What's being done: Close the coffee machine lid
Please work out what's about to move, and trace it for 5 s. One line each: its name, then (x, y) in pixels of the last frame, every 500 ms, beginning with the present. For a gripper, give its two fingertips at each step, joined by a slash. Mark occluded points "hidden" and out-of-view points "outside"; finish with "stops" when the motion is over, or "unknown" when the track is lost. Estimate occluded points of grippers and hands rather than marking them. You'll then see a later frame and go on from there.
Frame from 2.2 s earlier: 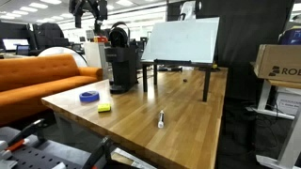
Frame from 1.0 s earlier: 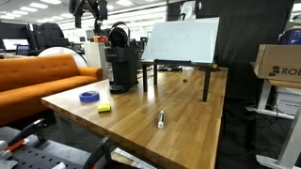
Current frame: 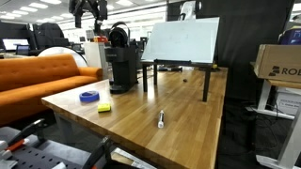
black two-finger gripper: (78, 28)/(97, 33) (79, 27)/(98, 32) (79, 26)/(99, 31) (87, 23)/(106, 28) (108, 17)/(125, 22) (124, 12)/(141, 18) (124, 13)/(142, 21) (124, 17)/(140, 24) (123, 20)/(139, 26) (123, 18)/(138, 24) (123, 17)/(138, 22)

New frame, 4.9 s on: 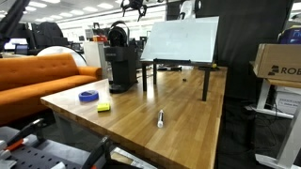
black two-finger gripper: (123, 17)/(138, 22) (124, 19)/(138, 22) (125, 23)/(139, 24) (124, 22)/(137, 22) (122, 17)/(136, 17) (126, 22)/(140, 20) (127, 26)/(141, 24) (124, 26)/(138, 27) (120, 27)/(135, 29) (117, 27)/(132, 31) (113, 31)/(129, 35)

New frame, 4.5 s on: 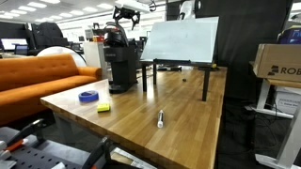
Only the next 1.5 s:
black coffee machine lid: (116, 35) (116, 38) (116, 42) (117, 44)
black two-finger gripper: (117, 27)/(132, 31) (113, 31)/(130, 35) (110, 35)/(127, 40) (107, 37)/(125, 42)

